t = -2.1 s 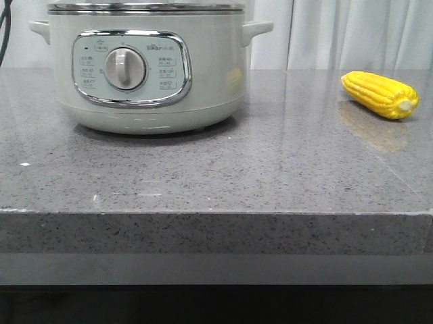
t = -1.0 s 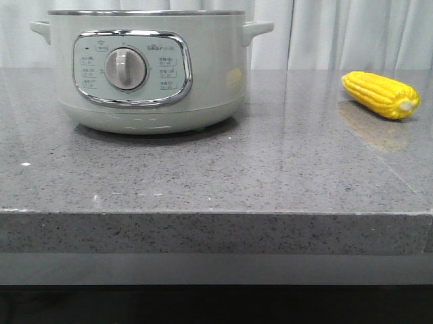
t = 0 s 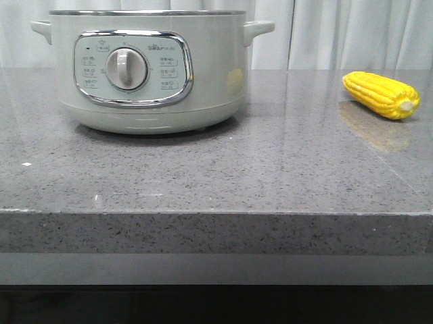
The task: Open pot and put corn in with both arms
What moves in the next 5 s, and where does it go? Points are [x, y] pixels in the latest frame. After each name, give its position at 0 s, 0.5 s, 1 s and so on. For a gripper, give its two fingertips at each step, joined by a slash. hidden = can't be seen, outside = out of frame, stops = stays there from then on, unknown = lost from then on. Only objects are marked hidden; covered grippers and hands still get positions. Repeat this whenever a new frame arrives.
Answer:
yellow corn cob: [380, 95] [380, 95] [380, 95] [380, 95] [380, 40] hidden hidden [162, 9] [158, 13] hidden hidden
robot's right gripper: outside [403, 44]/outside [367, 72]/[401, 74] [365, 91]/[396, 92] [370, 72]/[397, 74] outside outside outside [167, 15]/[193, 19] [163, 12]/[197, 16] outside

